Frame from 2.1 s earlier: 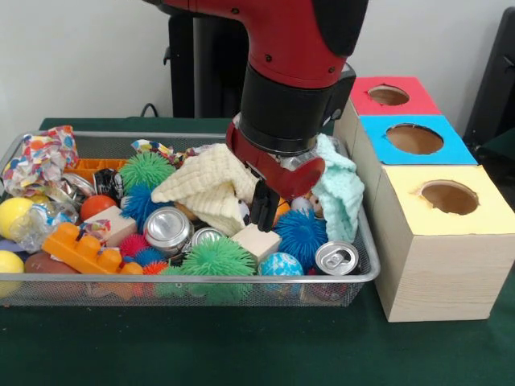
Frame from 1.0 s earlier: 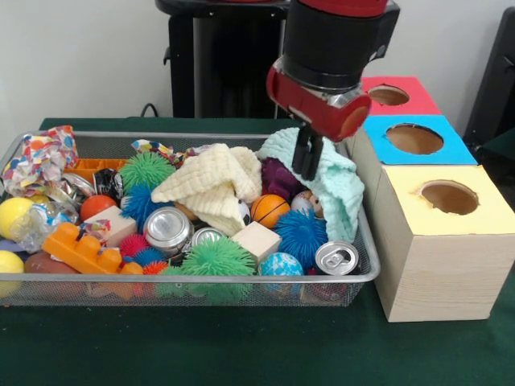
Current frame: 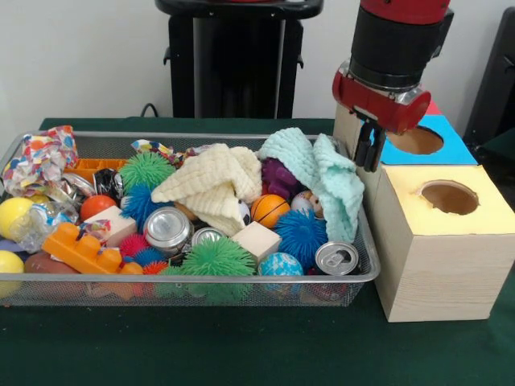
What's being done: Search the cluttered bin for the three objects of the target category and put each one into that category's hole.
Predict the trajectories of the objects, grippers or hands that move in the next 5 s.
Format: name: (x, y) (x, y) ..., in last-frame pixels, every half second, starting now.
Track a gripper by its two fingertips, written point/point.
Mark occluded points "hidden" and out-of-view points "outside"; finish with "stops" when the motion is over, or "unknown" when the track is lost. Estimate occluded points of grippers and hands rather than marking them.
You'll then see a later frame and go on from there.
mint green cloth: (322, 177) (322, 177) (322, 177) (322, 177) (320, 180) (316, 182) (319, 190) (319, 190) (323, 199) (319, 209) (319, 211)
gripper: (359, 162)/(359, 162) (329, 187)/(329, 187) (291, 188)/(291, 188) (302, 171)/(302, 171) (313, 180)/(313, 180) (306, 187)/(305, 187) (310, 198)/(292, 183) (309, 200)/(291, 184) (312, 214)/(293, 199) (297, 231)/(284, 220) (287, 235)/(287, 235)

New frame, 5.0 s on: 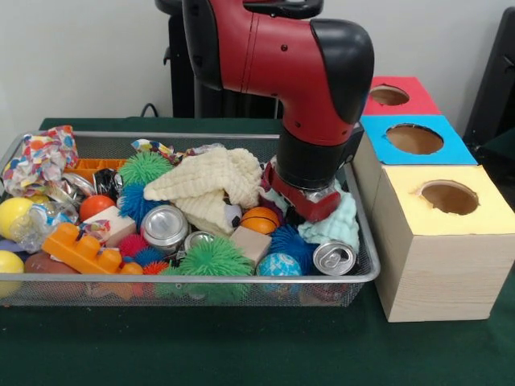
mint green cloth: (319, 211) (322, 207) (331, 193) (330, 184) (283, 195) (187, 183) (116, 156) (90, 201) (108, 338) (97, 350) (97, 350)
gripper: (287, 235)/(287, 235) (290, 228)/(290, 228) (300, 175)/(300, 175) (303, 133)/(303, 133) (245, 122)/(245, 122) (155, 90)/(155, 90) (72, 47)/(72, 47) (39, 79)/(39, 79) (88, 136)/(71, 115) (110, 141)/(91, 121) (152, 145)/(130, 125)

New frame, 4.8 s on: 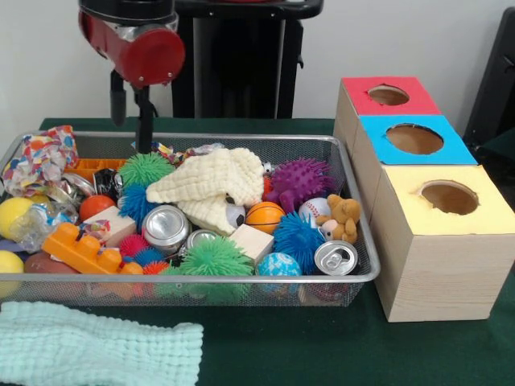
gripper: (126, 143)/(106, 123) (212, 145)/(186, 126) (298, 145)/(268, 128) (305, 177)/(275, 160) (290, 216)/(263, 199) (296, 221)/(272, 201) (333, 182)/(311, 159) (319, 183)/(299, 159) (298, 217)/(281, 193) (319, 219)/(302, 195) (371, 202)/(350, 180)

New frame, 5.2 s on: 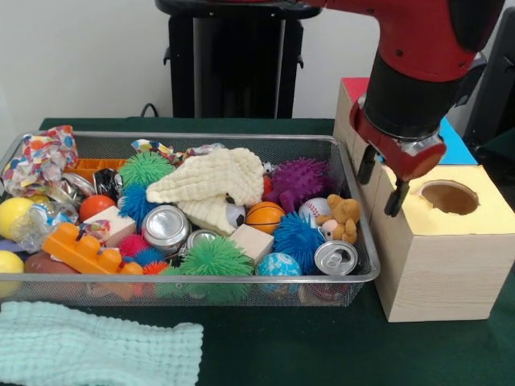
small brown teddy bear: (340, 220) (340, 220) (338, 215) (335, 207) (336, 211) (336, 218) stops
gripper: (381, 202)/(359, 179) (363, 239)/(343, 217) (350, 240)/(332, 218) (340, 211)/(324, 190) (323, 221)/(308, 201) (304, 245)/(290, 224) (306, 249)/(292, 229) (321, 237)/(306, 216) (331, 231)/(315, 210) (327, 234)/(312, 213) (325, 237)/(312, 216)

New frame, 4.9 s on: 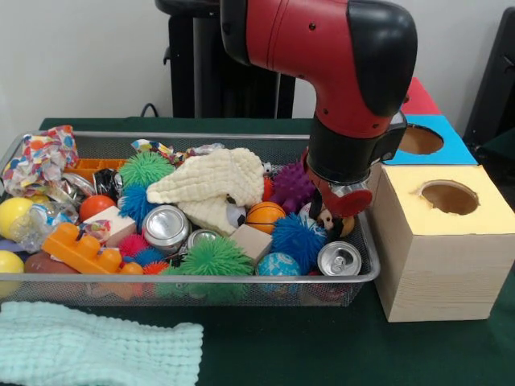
small brown teddy bear: (336, 216) (337, 215) (340, 213) (340, 211) (342, 173) (344, 115) (335, 89) (320, 106) (295, 174) (285, 201) (285, 201)
gripper: (325, 236)/(311, 215) (327, 234)/(314, 213) (324, 219)/(323, 217) (323, 216)/(323, 216) (319, 194)/(319, 194) (321, 115)/(321, 115) (305, 93)/(305, 93) (294, 99)/(294, 99) (310, 114)/(310, 114) (328, 119)/(328, 119) (319, 131)/(319, 131)

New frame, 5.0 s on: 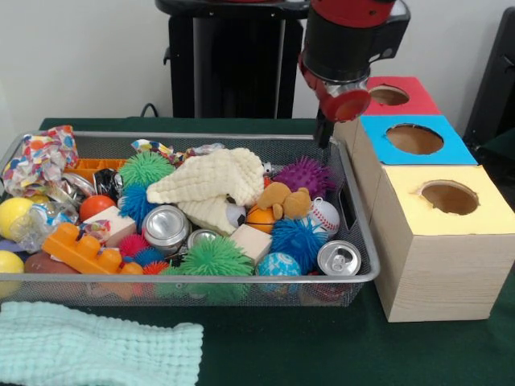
gripper: (317, 133)/(317, 133) (280, 164)/(280, 164) (269, 188)/(266, 181) (277, 198)/(267, 176) (277, 202)/(267, 180) (272, 218)/(262, 196) (281, 209)/(271, 188) (295, 188)/(285, 169) (297, 180)/(297, 180) (297, 185)/(297, 184) (304, 195)/(293, 175)

